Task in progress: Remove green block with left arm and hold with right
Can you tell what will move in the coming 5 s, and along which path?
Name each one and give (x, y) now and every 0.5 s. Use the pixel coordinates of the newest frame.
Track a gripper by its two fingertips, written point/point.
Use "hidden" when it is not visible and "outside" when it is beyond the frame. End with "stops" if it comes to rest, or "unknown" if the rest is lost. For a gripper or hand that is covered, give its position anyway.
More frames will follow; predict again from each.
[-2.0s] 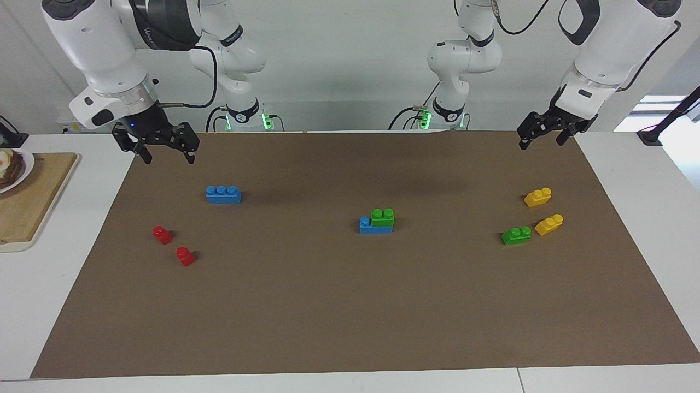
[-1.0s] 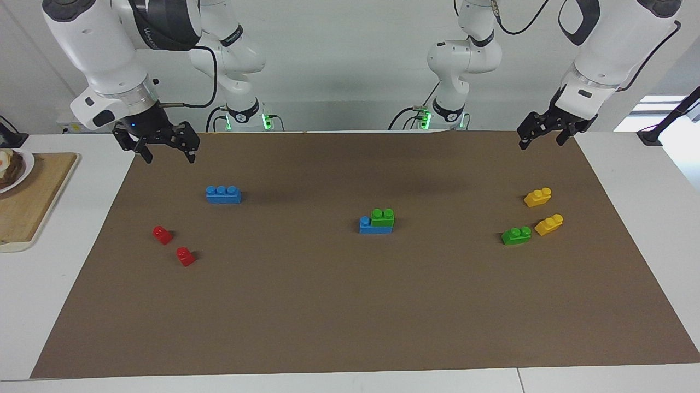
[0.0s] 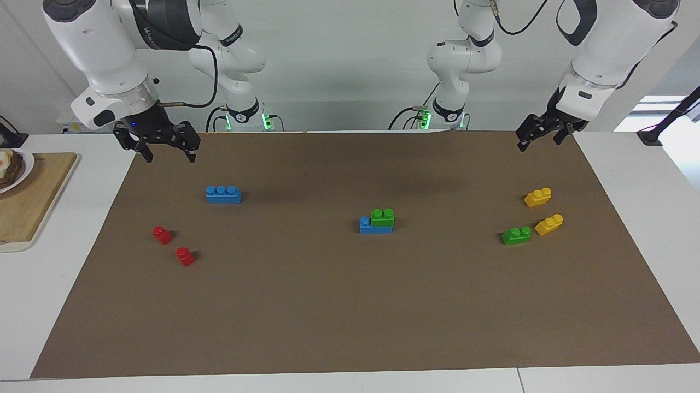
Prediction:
robot's left gripper: (518, 150)/(550, 142) (486, 166)/(513, 153) (457, 185)/(472, 162) (435, 201)/(439, 174) (426, 209)/(422, 182) (408, 216)/(403, 189) (400, 221)/(392, 194) (392, 225)/(383, 199) (392, 230)/(381, 204) (391, 229)/(381, 204) (386, 228)/(377, 203)
robot's right gripper: (153, 159)/(192, 159) (173, 153)/(204, 164) (222, 154)/(238, 174) (271, 174)/(278, 199) (307, 190)/(310, 217) (325, 198)/(327, 224) (343, 200)/(346, 225) (354, 205)/(357, 230) (358, 210)/(361, 234) (360, 215)/(363, 238) (363, 216)/(365, 237)

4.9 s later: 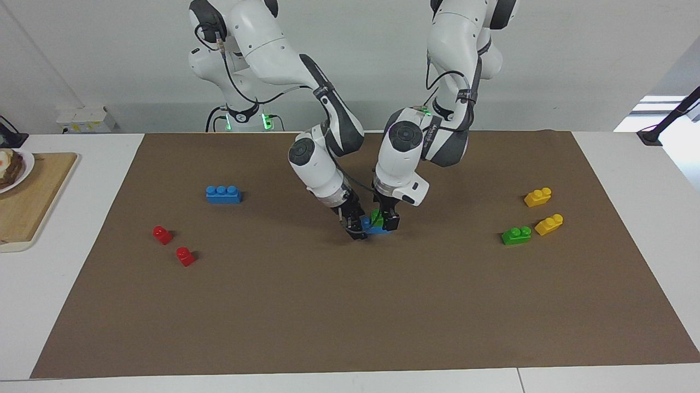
green block: (382, 218) (381, 218) (381, 218) (383, 215) (391, 208) (426, 189) (483, 181) (507, 189) (505, 198) stops
blue block: (375, 226) (375, 226) (376, 226) (376, 226) (377, 225) (370, 227) (318, 239) (259, 238) (246, 228) (238, 226) (237, 225)
robot's left gripper: (386, 228)/(377, 203) (386, 228)/(377, 203) (384, 228)/(376, 203) (382, 225)/(379, 215) (393, 217)/(390, 207) (431, 192)/(432, 182) (480, 186)/(487, 179) (498, 188)/(508, 186) (498, 197)/(508, 196) (495, 201)/(505, 199) (495, 203)/(504, 201)
robot's right gripper: (362, 216)/(365, 237) (365, 216)/(367, 236) (371, 222)/(372, 231) (371, 223)/(372, 231) (372, 223)/(372, 231) (372, 225)/(373, 234) (309, 238)/(308, 249) (255, 235)/(252, 246) (242, 226)/(240, 236) (234, 224)/(233, 233) (233, 222)/(232, 232)

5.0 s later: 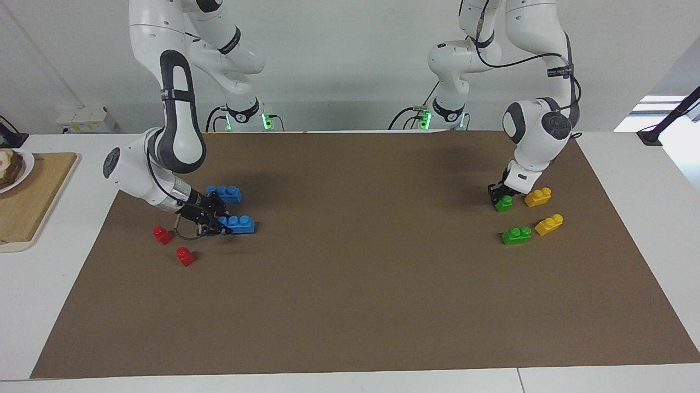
robot's left gripper: (495, 203)/(504, 201) (488, 203)/(513, 197) (505, 193)/(531, 186) (521, 167)/(549, 160) (533, 158)/(562, 150) (536, 173)/(566, 166) (533, 172)/(563, 164) (530, 169)/(560, 161) (532, 171)/(562, 163) stops
robot's right gripper: (233, 222)/(232, 232) (234, 222)/(232, 232) (234, 214)/(231, 237) (215, 212)/(212, 236) (182, 205)/(194, 225) (160, 185)/(192, 191) (155, 167)/(192, 167) (153, 164)/(191, 164) (149, 162)/(187, 162) (145, 159)/(184, 159) (139, 158)/(179, 160)

